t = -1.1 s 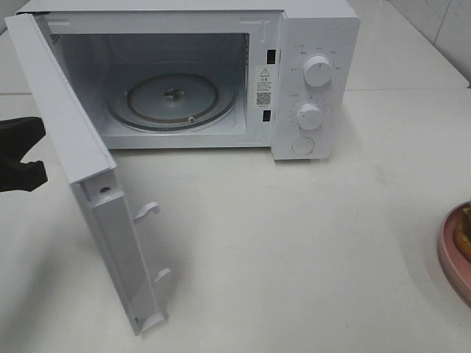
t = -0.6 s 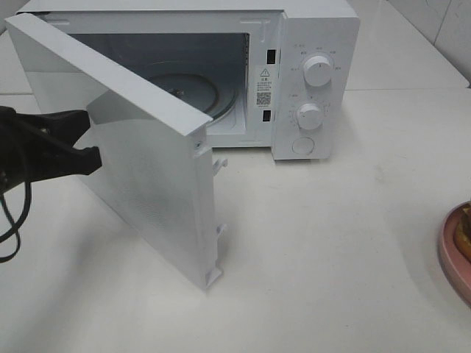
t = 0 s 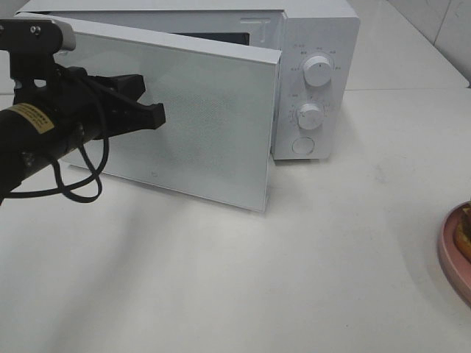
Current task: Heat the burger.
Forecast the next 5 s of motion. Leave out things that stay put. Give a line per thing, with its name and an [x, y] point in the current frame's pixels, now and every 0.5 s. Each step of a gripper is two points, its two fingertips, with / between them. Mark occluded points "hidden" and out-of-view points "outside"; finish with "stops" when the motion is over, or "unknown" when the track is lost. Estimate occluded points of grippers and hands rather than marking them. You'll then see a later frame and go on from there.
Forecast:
white microwave door: [158, 112] [155, 93] [155, 90] stops
black gripper: [144, 85]/[164, 114] [166, 61]/[192, 83] [194, 61]/[220, 81] [200, 71]/[226, 87] [207, 99]/[226, 114] [193, 163]/[200, 178] [165, 208]/[171, 221] outside outside outside outside

